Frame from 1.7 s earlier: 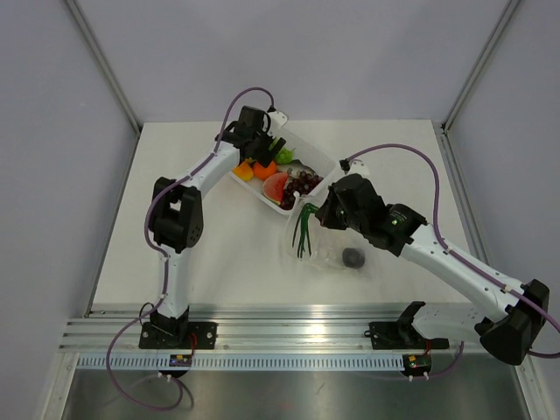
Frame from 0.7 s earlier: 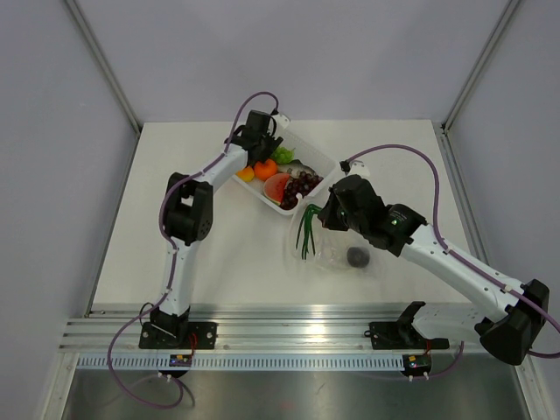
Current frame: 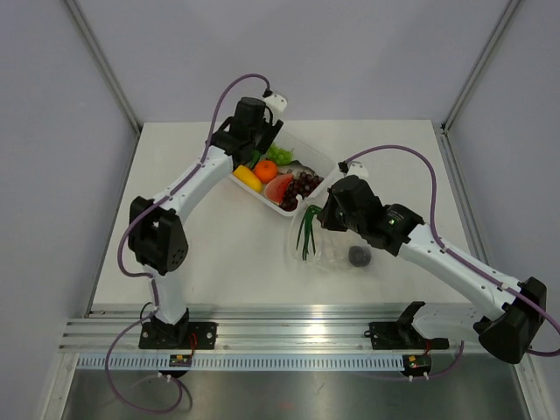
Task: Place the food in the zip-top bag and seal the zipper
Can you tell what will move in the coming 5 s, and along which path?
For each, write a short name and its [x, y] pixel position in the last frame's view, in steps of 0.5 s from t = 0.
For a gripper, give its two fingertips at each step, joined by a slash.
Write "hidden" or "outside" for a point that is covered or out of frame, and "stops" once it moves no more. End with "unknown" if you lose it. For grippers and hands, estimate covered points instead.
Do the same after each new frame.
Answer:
clear zip-top bag: [333, 239] [332, 239] [330, 240] [329, 242] [327, 242] [328, 237] [324, 236] [318, 236] stops
green and orange mango: hidden [278, 193] [297, 203] [311, 218] [310, 228] [317, 237] [322, 241] [324, 241] stops
dark round fruit: [360, 255] [359, 257] [357, 258] [354, 261] [349, 261] [352, 253] [346, 255] [335, 260] [334, 262] [336, 263] [338, 264]
robot's left gripper: [248, 128]/[264, 138] [259, 161]/[275, 168] [296, 202]/[305, 205] [310, 212]/[319, 212] [304, 221]/[314, 221] [313, 232]/[323, 231] [296, 230]/[315, 235] [254, 210]/[281, 219] [243, 160]/[271, 165] [255, 163]/[279, 168] [255, 169]/[280, 175]

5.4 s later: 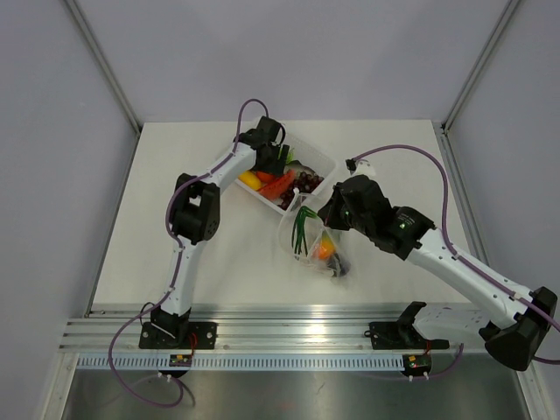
round orange: [266, 171] [260, 165] [266, 174] [285, 205] [310, 231] [329, 258] stops
robot's left gripper: [257, 170]/[277, 175] [250, 160]/[271, 164] [253, 169]/[276, 175] [275, 211]/[294, 219] [292, 220]/[315, 228] [277, 201]/[302, 212] [247, 173]/[275, 176] [240, 152]/[263, 155] [243, 153]/[262, 155] [249, 155]/[257, 156] [244, 146]/[250, 146]

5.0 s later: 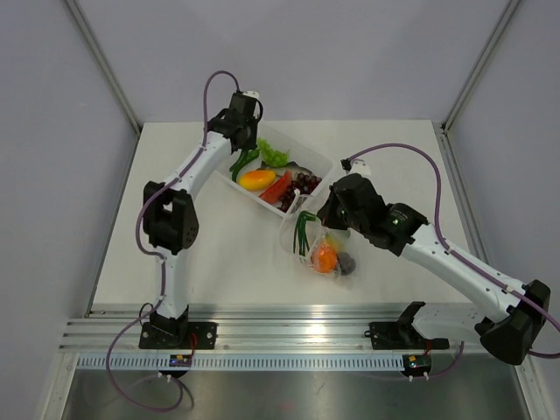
green chili pepper: [244, 150] [250, 145] [274, 172] [298, 204] [306, 213] [310, 216] [311, 225] [309, 229] stops
robot's left gripper: [243, 143]/[250, 144] [250, 139]/[257, 139] [279, 176]/[284, 179] [301, 205]/[305, 207] [308, 212]/[312, 214] [311, 218]/[314, 218] [311, 223]/[322, 224] [305, 216]/[316, 222] [302, 205]/[316, 209] [300, 214]/[321, 218] [304, 217]/[324, 220]

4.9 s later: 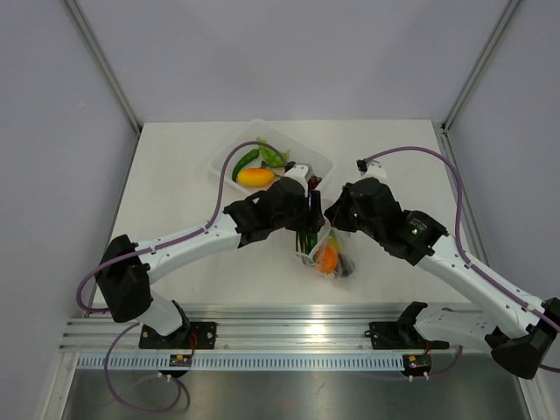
clear zip-top bag: [321, 241] [321, 241] [321, 241] [322, 241] [323, 240] [324, 240] [323, 240] [317, 240] [309, 233] [318, 239] [331, 240]
green and orange mango: [330, 248] [331, 249] [330, 248] [329, 247] [331, 247] [332, 247] [331, 247] [322, 246] [304, 247] [321, 243] [339, 245]
round orange: [326, 261] [324, 260] [324, 260] [323, 259] [326, 259] [328, 260] [328, 261] [320, 261] [303, 251] [326, 247] [342, 246]
green chili pepper: [312, 232] [311, 229] [310, 226] [312, 220] [314, 223] [311, 228] [311, 228] [310, 226] [314, 210] [323, 223] [340, 225]
green onions: [306, 234] [305, 232] [305, 234] [306, 234] [307, 235] [308, 236] [306, 238] [303, 239] [306, 240] [309, 238] [318, 236]
dark round fruit: [344, 266] [343, 267] [341, 265] [342, 264] [344, 264] [347, 264] [346, 264] [333, 267] [305, 268] [327, 273] [345, 270]
robot's left gripper: [305, 217]/[323, 221] [308, 217]/[318, 219] [306, 209]/[314, 210] [308, 208]/[316, 208] [305, 219]/[329, 218] [303, 225]/[314, 226] [269, 229]/[293, 231] [287, 233]/[287, 233] [312, 229]/[312, 229] [301, 228]/[301, 228] [299, 232]/[299, 232]
robot's right gripper: [327, 212]/[327, 212] [327, 212]/[327, 212] [327, 212]/[327, 212] [327, 212]/[327, 212] [327, 212]/[327, 212] [327, 213]/[327, 213] [326, 214]/[326, 214] [329, 215]/[329, 215] [324, 217]/[324, 217] [340, 214]/[340, 214] [348, 211]/[348, 211]

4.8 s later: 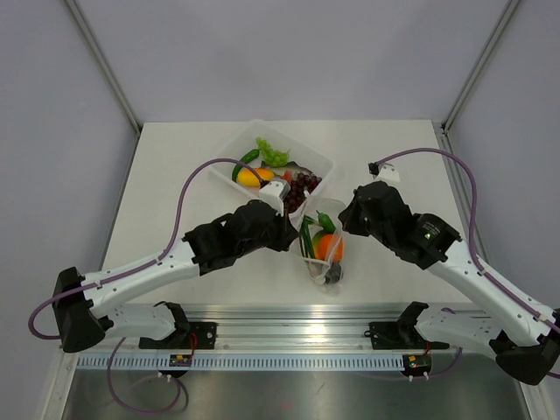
clear zip-top bag: [320, 242] [343, 238] [332, 241] stops
green and orange mango: [323, 244] [358, 245] [339, 246] [341, 245] [342, 245] [342, 246] [342, 246] [340, 247] stops
round orange: [330, 248] [357, 244] [337, 250] [334, 251] [332, 253] [332, 254] stops
green chili pepper: [328, 227] [355, 222] hidden hidden hidden hidden hidden hidden hidden hidden hidden
watermelon slice: [277, 187] hidden [277, 187] [277, 187] [277, 187] [277, 187] [271, 155] [276, 181] [296, 204] [313, 221] [325, 233]
green onions: [308, 239] [331, 232] [320, 235] [320, 235] [319, 235] [319, 235] [319, 236] [317, 236] stops
dark round fruit: [332, 273] [360, 267] [348, 269] stops
robot's left gripper: [297, 233]/[297, 233] [299, 220]/[319, 228] [267, 176]/[290, 181] [274, 170]/[291, 178] [277, 174]/[289, 180] [284, 181]/[285, 181] [279, 145]/[280, 145] [274, 161]/[274, 161] [297, 196]/[298, 196] [311, 208]/[312, 208] [328, 215]/[328, 215]
robot's right gripper: [341, 215]/[341, 215] [349, 208]/[349, 208] [341, 210]/[341, 210] [340, 210]/[340, 210] [339, 211]/[339, 211] [338, 212]/[338, 212] [336, 212]/[336, 212] [334, 211]/[334, 211] [329, 211]/[329, 211] stops

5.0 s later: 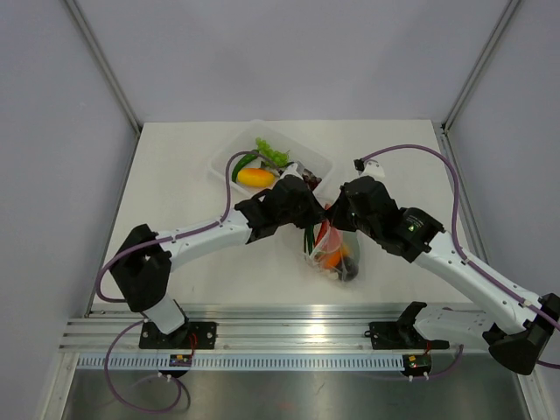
clear zip-top bag: [330, 241] [320, 245] [315, 245] [317, 245] [321, 245] stops
green and orange mango: [339, 250] [325, 253] [325, 255] [332, 254] [338, 253] stops
round orange: [329, 257] [314, 257] [317, 260] [324, 260] stops
watermelon slice: [326, 234] [314, 237] [314, 239] [319, 237] [326, 235] [329, 236] stops
yellow oblong fruit: [255, 178] [255, 178] [255, 178] hidden [255, 178] [255, 178] [256, 178] [257, 178] [255, 179] [261, 163] [271, 157]
green onions: [313, 235] [302, 233] [300, 237] [304, 239] [311, 238] stops
dark round fruit: [347, 269] [324, 274] [327, 275] [336, 274] [341, 274] stops
robot's left gripper: [328, 216]/[329, 216] [320, 223]/[340, 221] [314, 217]/[320, 218] [306, 217]/[306, 217] [260, 161]/[275, 162] [250, 169]/[273, 173] [243, 177]/[265, 166] [243, 182]/[262, 168] [246, 183]/[258, 174] [244, 170]/[258, 161] [274, 167]/[291, 164]
robot's right gripper: [327, 212]/[327, 212] [328, 212]/[328, 212] [327, 213]/[327, 213] [331, 214]/[331, 214] [339, 215]/[339, 215] stops

